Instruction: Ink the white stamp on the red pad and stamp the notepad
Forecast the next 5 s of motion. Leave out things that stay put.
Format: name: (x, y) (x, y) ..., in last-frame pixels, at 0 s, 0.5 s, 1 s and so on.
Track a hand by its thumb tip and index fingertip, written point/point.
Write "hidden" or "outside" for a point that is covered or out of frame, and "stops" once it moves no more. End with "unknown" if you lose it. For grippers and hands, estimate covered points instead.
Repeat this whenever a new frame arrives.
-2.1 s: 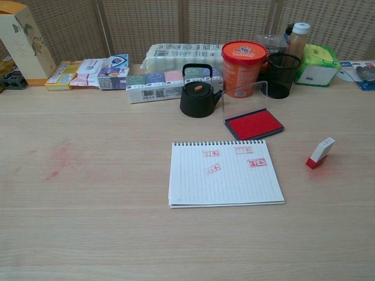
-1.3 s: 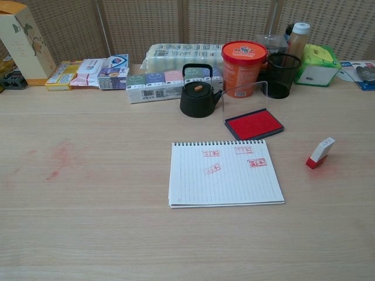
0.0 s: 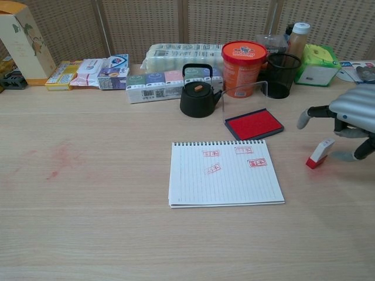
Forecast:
white stamp with red base: (320, 153) (320, 153) (320, 153) (320, 153) (319, 152) (315, 148) (291, 132) (253, 105) (238, 114) stops
five-fingered robot hand: (332, 154)/(299, 127) (335, 153)/(308, 132) (331, 150)/(312, 134) (326, 152)/(315, 140) (326, 149)/(321, 142) (322, 146)/(317, 138) (299, 129)/(293, 121) (260, 102)/(254, 93) (242, 110)/(236, 102) (241, 111)/(236, 103) (243, 112)/(237, 105)

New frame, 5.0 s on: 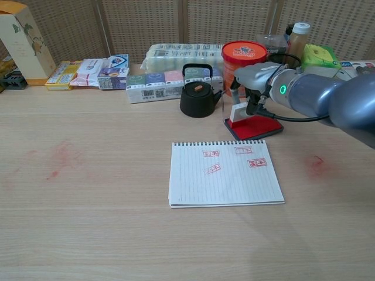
white stamp with red base: (239, 115) (239, 115) (235, 114) (231, 117) (230, 157) (244, 168) (251, 168) (249, 172) (247, 175) stops
five-fingered robot hand: (243, 112)/(237, 105) (242, 112)/(237, 105) (240, 110)/(233, 101) (237, 114)/(230, 102) (235, 155)/(227, 144) (249, 165)/(241, 155) (257, 165)/(249, 155) (255, 169)/(247, 159) (252, 174)/(245, 163) (250, 175)/(242, 164) (250, 175)/(241, 163)

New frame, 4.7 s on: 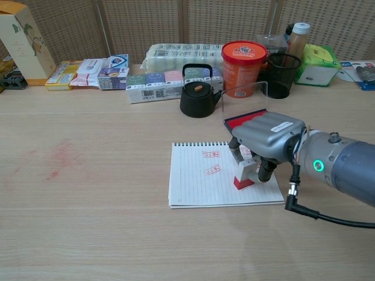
white stamp with red base: (246, 174) (246, 174) (245, 174) (247, 174) (219, 181) (197, 189) (192, 193) (194, 194) (193, 194) (194, 195) (192, 188)
white spiral notepad: (223, 174) (223, 174) (223, 175) (224, 183) stops
five-fingered robot hand: (250, 175)/(241, 163) (250, 175)/(241, 163) (249, 176)/(241, 164) (252, 174)/(242, 162) (224, 180)/(214, 168) (203, 188)/(193, 176) (197, 191)/(187, 179) (199, 195)/(189, 183) (198, 194)/(189, 181) (199, 196)/(190, 183) (197, 189)/(188, 176)

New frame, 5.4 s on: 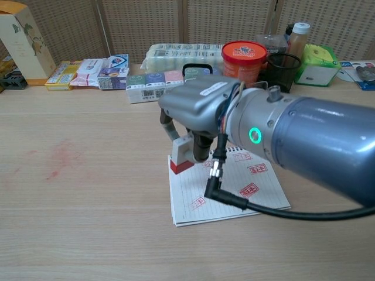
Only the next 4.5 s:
white stamp with red base: (182, 155) (213, 117) (253, 99) (291, 99) (318, 118) (309, 126) (315, 125) (319, 128) stops
five-fingered robot hand: (187, 154)/(177, 140) (218, 117)/(209, 104) (259, 99)/(250, 86) (297, 100)/(290, 87) (325, 117)/(320, 107) (316, 126)/(311, 116) (321, 124)/(316, 114) (326, 128)/(320, 117) (327, 119)/(317, 104) (327, 90)/(314, 70)

